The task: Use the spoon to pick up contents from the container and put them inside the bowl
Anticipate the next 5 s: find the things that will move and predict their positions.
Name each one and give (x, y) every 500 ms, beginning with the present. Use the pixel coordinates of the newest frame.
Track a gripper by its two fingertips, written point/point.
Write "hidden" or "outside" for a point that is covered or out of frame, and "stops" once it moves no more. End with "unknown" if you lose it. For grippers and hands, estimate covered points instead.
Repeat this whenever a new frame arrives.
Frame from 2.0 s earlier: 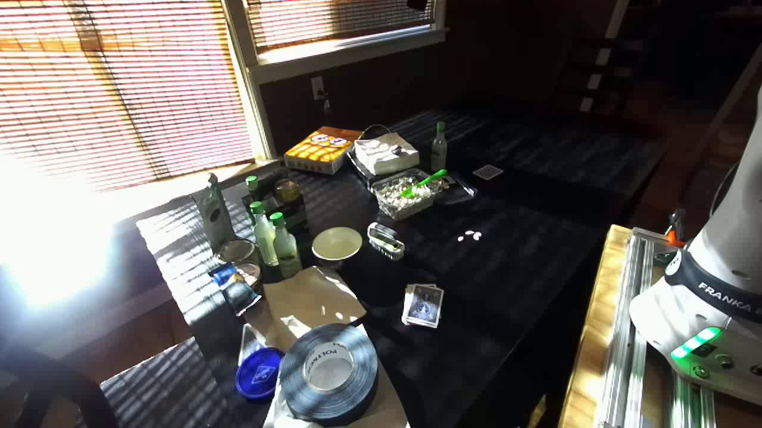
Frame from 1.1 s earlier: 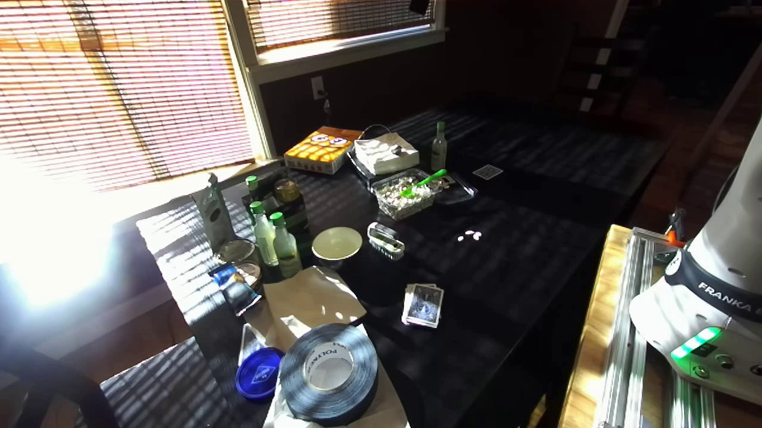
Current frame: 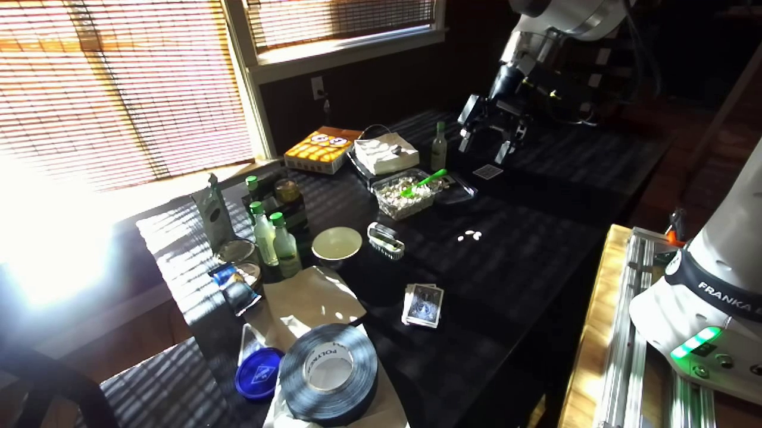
gripper: (498, 162)/(464, 152) (495, 165)/(462, 153) (482, 163)/(454, 142) (479, 173)/(452, 154) (466, 170)/(444, 145) (460, 186)/(441, 161) (454, 182)/(437, 157) (450, 180)/(439, 157) (447, 181)/(436, 159) stops

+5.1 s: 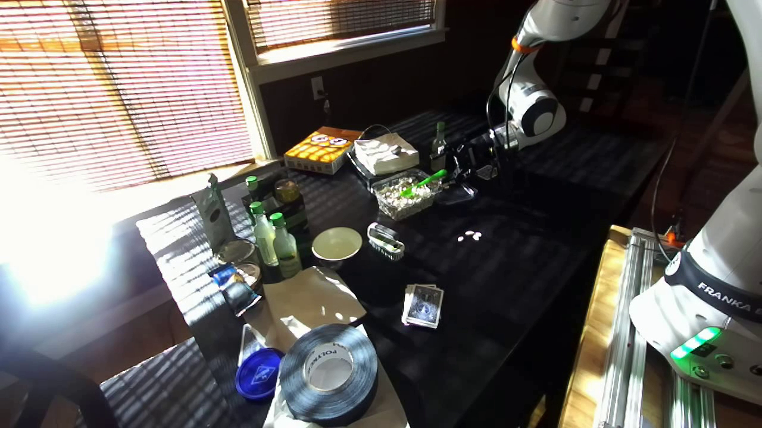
green plastic spoon: (423, 183) (423, 183) (424, 178) (426, 172) (429, 167) (427, 170) (421, 175) (422, 176) (424, 176) (423, 177) (412, 188)
gripper: (442, 183)/(433, 161) (438, 180)/(431, 163) (434, 175)/(432, 171) (436, 170)/(435, 168) (451, 149)/(450, 147) (445, 157)/(445, 155) (437, 161)/(435, 159) (438, 162)/(437, 160) (440, 161)/(438, 160) (441, 159)/(440, 158) (423, 173)/(422, 172)

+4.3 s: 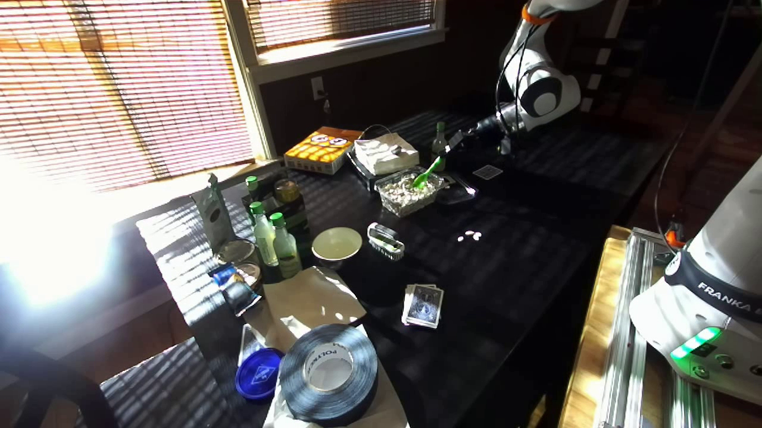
green plastic spoon: (426, 174) (415, 185) (404, 195) (394, 206) (387, 211) (380, 216) (376, 221) (375, 218) (376, 208) (377, 197) (376, 194)
clear container of white pieces: (408, 191) (399, 201) (389, 210) (379, 219) (374, 224) (368, 230) (366, 237) stops
cream bowl: (337, 247) (337, 247) (337, 247) (337, 248) (329, 253) (321, 259) (315, 267) stops
white scrub brush: (386, 241) (386, 244) (387, 247) (387, 250) (389, 252) (391, 253) stops
round blue lid: (260, 373) (260, 373) (260, 373) (259, 373) (257, 376) (253, 381) (248, 385) stops
clear plastic lid: (452, 189) (452, 189) (452, 189) (451, 189) (448, 191) (443, 193) (441, 194) (441, 194) (441, 194) (434, 192) (426, 191)
gripper: (442, 158)/(441, 157) (429, 168)/(428, 167) (414, 184)/(413, 182) (406, 193)/(405, 192) (398, 199)/(397, 197) (391, 204)/(390, 201) (388, 210)/(387, 207) (387, 208)/(386, 205) (389, 199)/(389, 196) (390, 183)/(389, 179) (390, 184)/(390, 180)

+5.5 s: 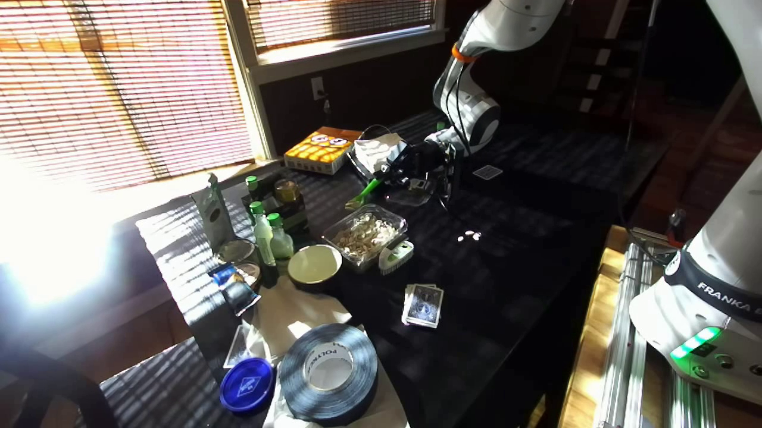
green plastic spoon: (362, 195) (357, 202) (350, 206) (342, 207) (338, 213) (328, 224) (325, 231) (322, 231) (321, 220) (335, 209) (366, 200)
gripper: (377, 184)/(377, 180) (373, 190)/(373, 187) (367, 191)/(367, 188) (360, 190)/(359, 187) (356, 197)/(355, 193) (346, 205)/(345, 203) (342, 211)/(341, 209) (340, 208)/(340, 208) (338, 198)/(338, 198) (353, 188)/(352, 187) (381, 182)/(380, 181)

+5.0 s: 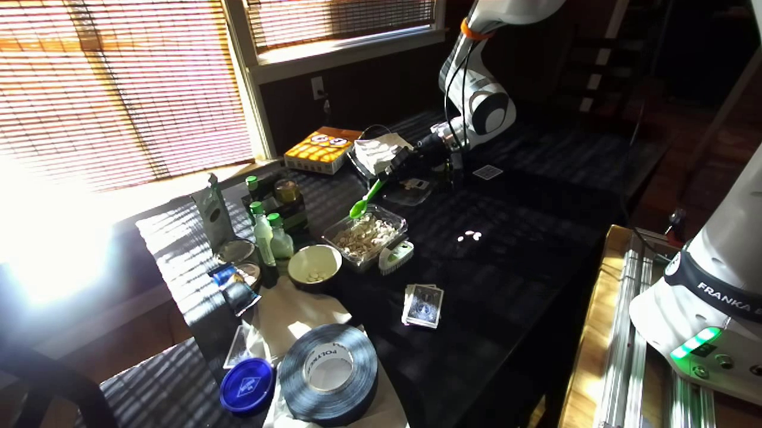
green plastic spoon: (366, 200) (382, 202) (373, 210) (362, 223) (356, 226) (352, 226) (351, 220) (351, 213) (346, 214) (342, 215) (334, 220)
clear container of white pieces: (366, 238) (368, 236) (367, 235) (358, 243) (353, 245) stops
cream bowl: (314, 267) (315, 266) (316, 266) (308, 275) (304, 278) stops
gripper: (381, 182)/(380, 181) (398, 183)/(397, 182) (388, 190)/(387, 190) (373, 210)/(372, 208) (367, 215)/(366, 213) (365, 214)/(363, 212) (365, 208)/(364, 205) (368, 200)/(367, 197) (366, 192)/(366, 188) (364, 192)/(364, 189) (354, 205)/(353, 202)

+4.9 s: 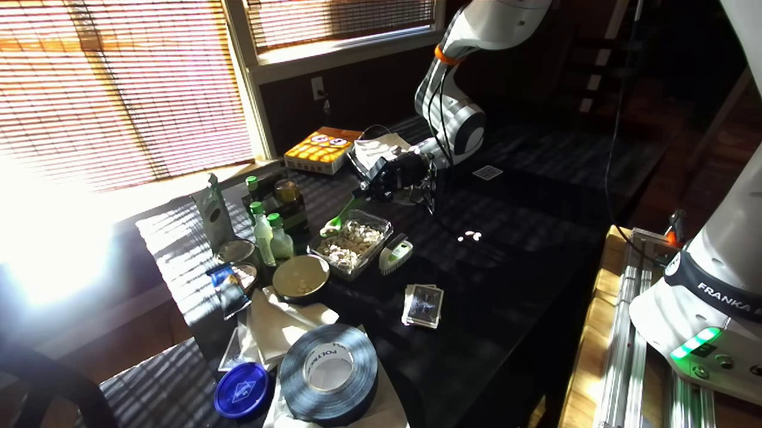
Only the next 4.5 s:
green plastic spoon: (337, 218) (324, 227) (313, 221) (306, 222) (312, 219) (352, 218) (361, 222) (370, 206) (380, 198) (387, 202)
clear container of white pieces: (350, 245) (350, 245) (350, 245) (350, 245) (350, 245) (350, 245) (351, 244) (362, 224) (369, 212) (369, 212)
gripper: (357, 202)/(356, 198) (343, 206)/(342, 204) (333, 199)/(333, 198) (328, 197)/(329, 197) (332, 195)/(333, 194) (368, 197)/(367, 196) (375, 204)/(374, 203) (387, 180)/(385, 180) (396, 177)/(393, 176) (416, 168)/(404, 163)

